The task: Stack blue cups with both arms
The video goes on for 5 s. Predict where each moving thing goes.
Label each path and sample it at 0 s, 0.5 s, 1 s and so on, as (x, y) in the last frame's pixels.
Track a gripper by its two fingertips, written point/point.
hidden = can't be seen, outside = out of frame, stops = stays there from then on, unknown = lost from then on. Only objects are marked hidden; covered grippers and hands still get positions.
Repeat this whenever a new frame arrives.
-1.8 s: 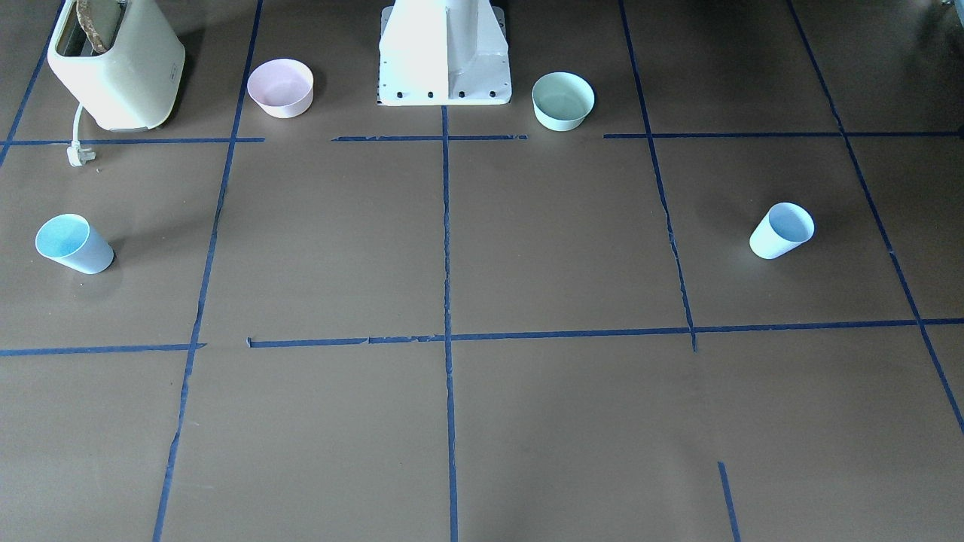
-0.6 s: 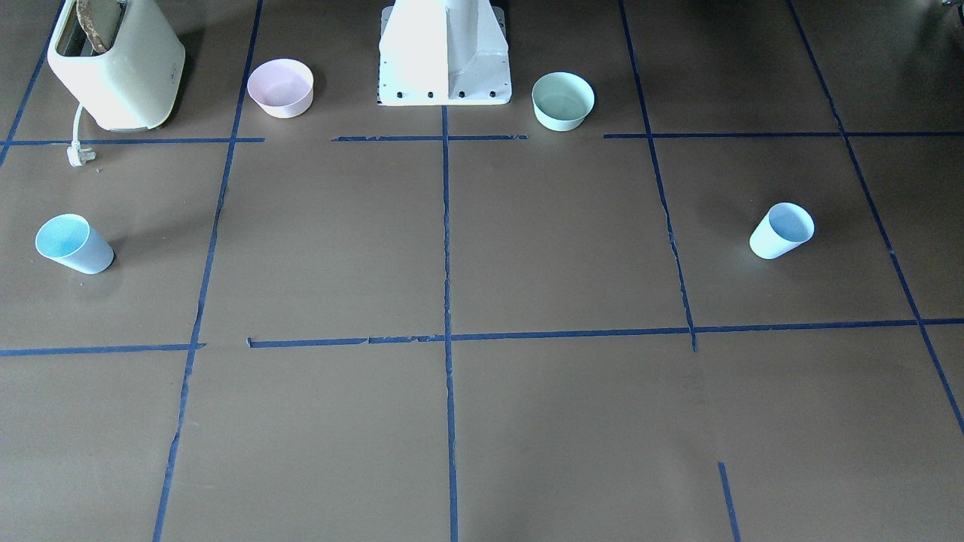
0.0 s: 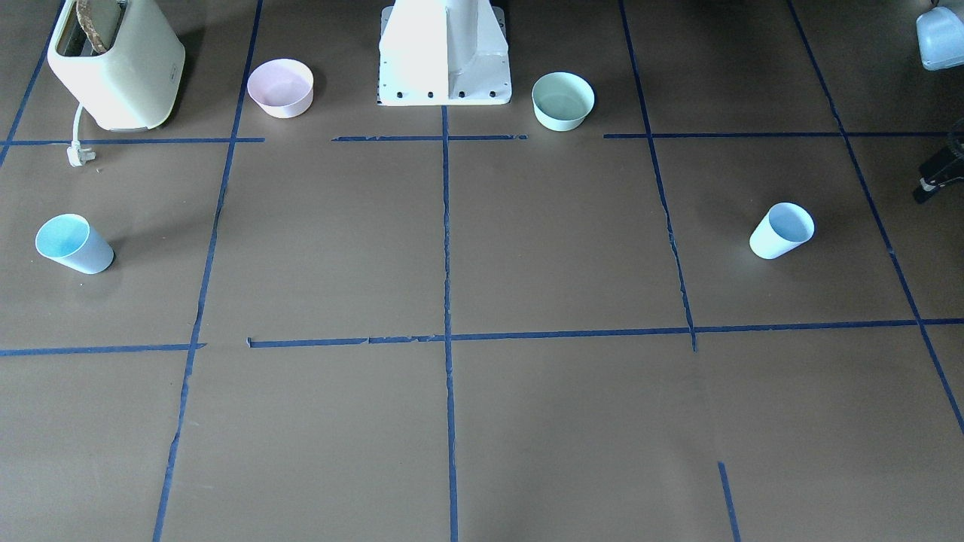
light blue cup: (782, 230) (782, 230) (782, 230) (774, 230) (759, 228) (713, 234) (602, 254) (550, 250) (498, 247) (453, 244) (453, 244)
robot's left gripper: outside/(916, 200) (869, 224)/(819, 224) (834, 228)/(786, 228) (813, 232)/(780, 233) (788, 235)/(786, 235) (735, 244)/(733, 244) (603, 259)/(601, 259) (479, 247)/(477, 246) (465, 247)/(463, 246) (483, 249)/(461, 247) (554, 237)/(499, 230)

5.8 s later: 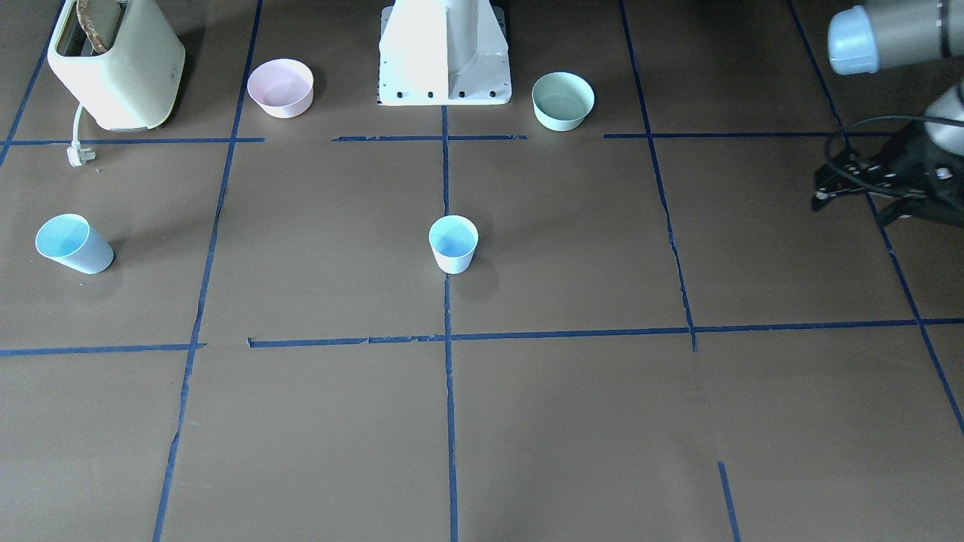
light blue cup: (74, 244) (74, 244) (74, 244) (74, 244) (74, 244) (78, 245) (93, 249) (108, 252) (221, 250) (317, 240) (393, 227)
robot's left gripper: (871, 223)/(811, 208) outside/(954, 166) outside/(962, 151) outside/(962, 148) outside/(961, 147) outside/(961, 147) outside/(961, 147) outside stops
robot's right gripper: outside outside (7, 216)/outside (44, 229)/outside (64, 241)/(6, 250) (77, 247)/(28, 255) (63, 252)/(60, 253) (89, 256)/(86, 257) (190, 264)/(187, 264) (352, 240)/(349, 239) (431, 221)/(428, 220)

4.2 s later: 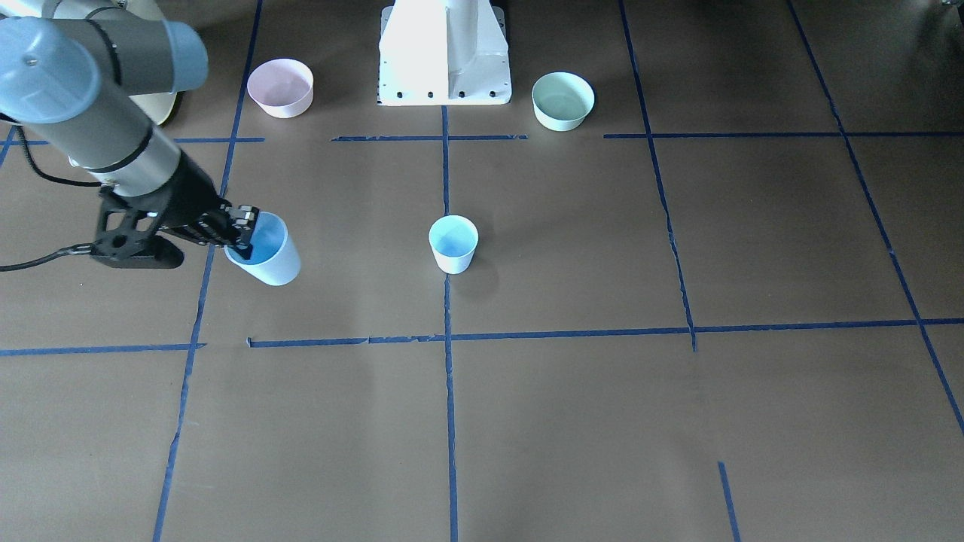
light blue cup: (264, 248) (340, 236) (417, 223) (455, 221) (454, 228) (454, 235) stops
robot's right gripper: (244, 256)/(241, 256) (391, 234)/(388, 234) (435, 218)/(433, 217) (436, 218)/(432, 218) (449, 227)/(402, 220) (321, 280)/(257, 278) (79, 299)/(9, 310) outside outside stops

